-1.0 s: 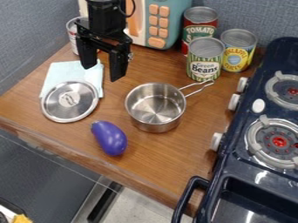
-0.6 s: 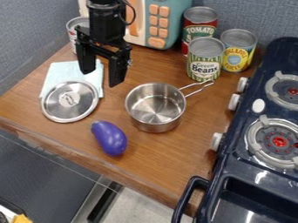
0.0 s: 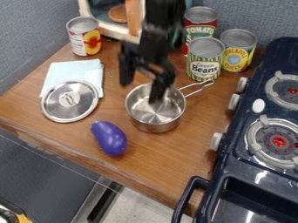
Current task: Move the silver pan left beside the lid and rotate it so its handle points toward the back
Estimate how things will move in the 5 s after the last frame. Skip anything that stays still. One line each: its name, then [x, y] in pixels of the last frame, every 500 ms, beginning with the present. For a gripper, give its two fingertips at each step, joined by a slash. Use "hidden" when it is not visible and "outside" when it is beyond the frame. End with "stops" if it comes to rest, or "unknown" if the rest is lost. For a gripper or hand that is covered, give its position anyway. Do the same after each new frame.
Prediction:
silver pan: [157, 106] [149, 107] [139, 108] [135, 108] [135, 108] [134, 107] [132, 106] [143, 100] [142, 95] [130, 91] [125, 92]
black robot gripper: [125, 84]/[155, 102] [122, 103]/[150, 116] [114, 102]/[141, 114] [103, 91]/[130, 103] [100, 82]/[127, 94] [101, 87]/[124, 97] [105, 98]/[118, 105] [111, 101]/[119, 104] [109, 99]/[116, 100] [99, 103]/[106, 102] [99, 111]/[106, 108]

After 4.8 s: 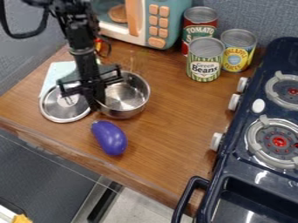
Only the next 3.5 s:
silver pan: [122, 93] [127, 90] [128, 87] stops
black robot gripper: [94, 110]/[101, 108] [106, 112]/[112, 107] [115, 113]/[120, 106] [118, 114]/[122, 106] [119, 113]/[122, 105] [117, 114]/[123, 101] [101, 103]/[121, 85] [95, 78]/[123, 61]

